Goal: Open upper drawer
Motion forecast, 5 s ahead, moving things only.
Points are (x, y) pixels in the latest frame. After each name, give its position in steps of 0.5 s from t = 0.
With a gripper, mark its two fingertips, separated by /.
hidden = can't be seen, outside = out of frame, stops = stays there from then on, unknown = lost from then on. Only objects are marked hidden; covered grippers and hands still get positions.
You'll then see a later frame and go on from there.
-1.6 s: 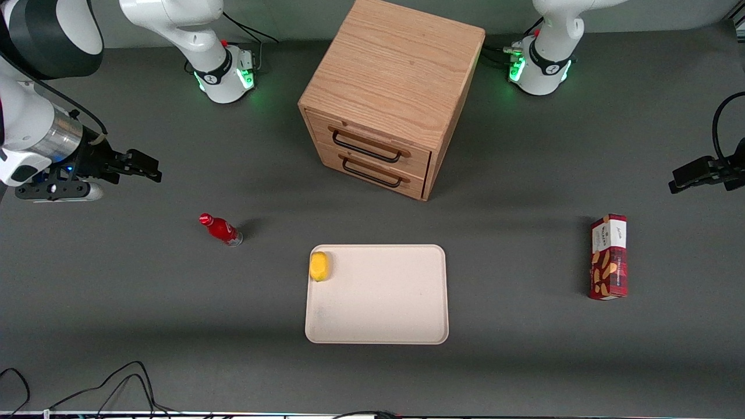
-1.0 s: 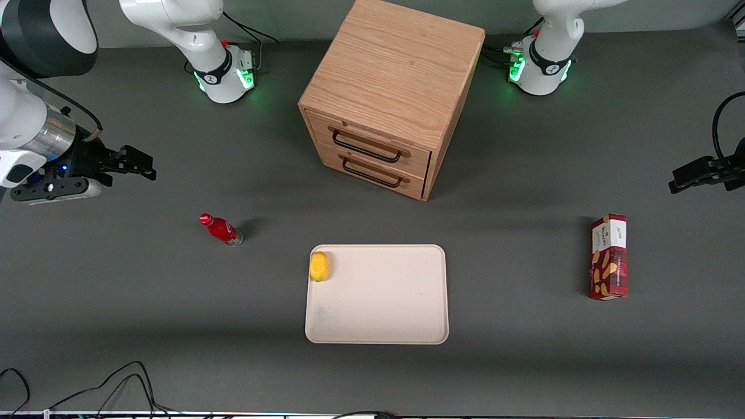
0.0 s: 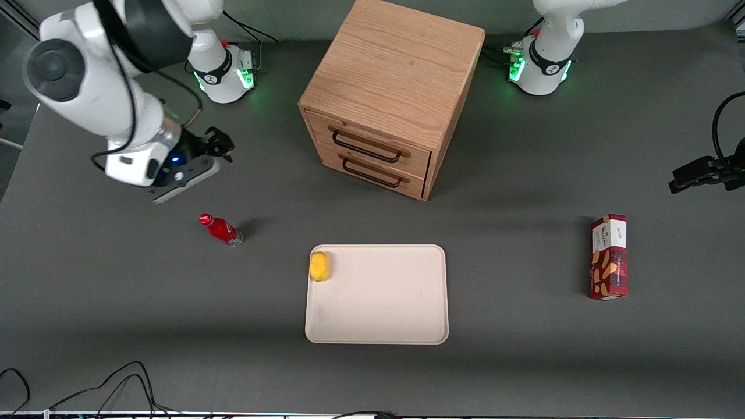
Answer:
gripper: (193, 180)/(230, 159) (260, 177)/(290, 151) (296, 180)/(319, 150) (315, 173)/(335, 142) (330, 178)/(348, 145) (343, 173)/(359, 140) (345, 176)/(361, 143) (349, 182)/(365, 149) (354, 184)/(370, 151) (355, 186)/(371, 154) (351, 196)/(367, 165)

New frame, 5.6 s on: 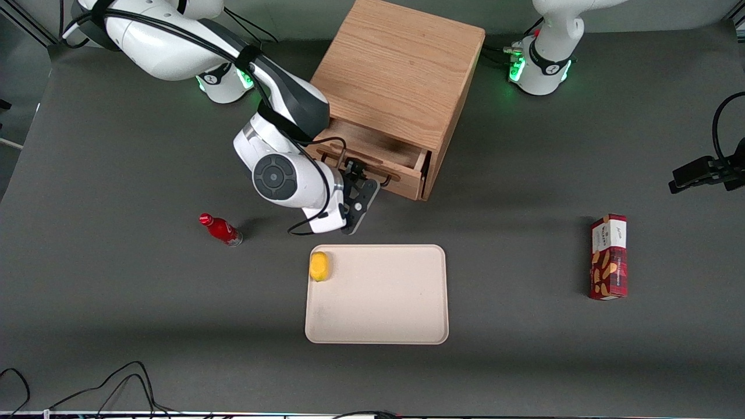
wooden upper drawer with black handle: (378, 129) (374, 137) (371, 143) (368, 149) (364, 157) (360, 163) (356, 170) (353, 175) (349, 180) stops
gripper: (345, 207)/(363, 176) (341, 215)/(359, 184) (335, 223)/(354, 192) (331, 229)/(350, 199) (326, 235)/(346, 205) (318, 242)/(339, 213) (314, 246)/(336, 217) (309, 253)/(331, 224) (301, 259)/(324, 231) (298, 260)/(321, 232) (295, 254)/(318, 225)

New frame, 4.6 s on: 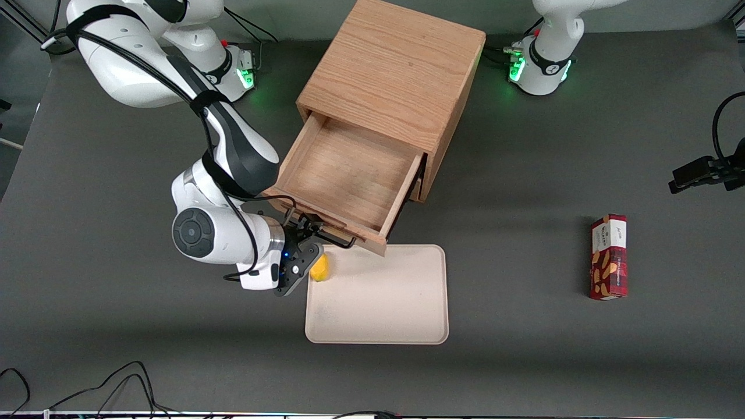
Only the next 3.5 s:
gripper: (298, 260)/(322, 232) (294, 253)/(317, 224) (290, 249)/(313, 220) (279, 247)/(303, 218) (230, 241)/(259, 211) (135, 223)/(172, 200) (104, 195)/(142, 182) (98, 175)/(137, 169)

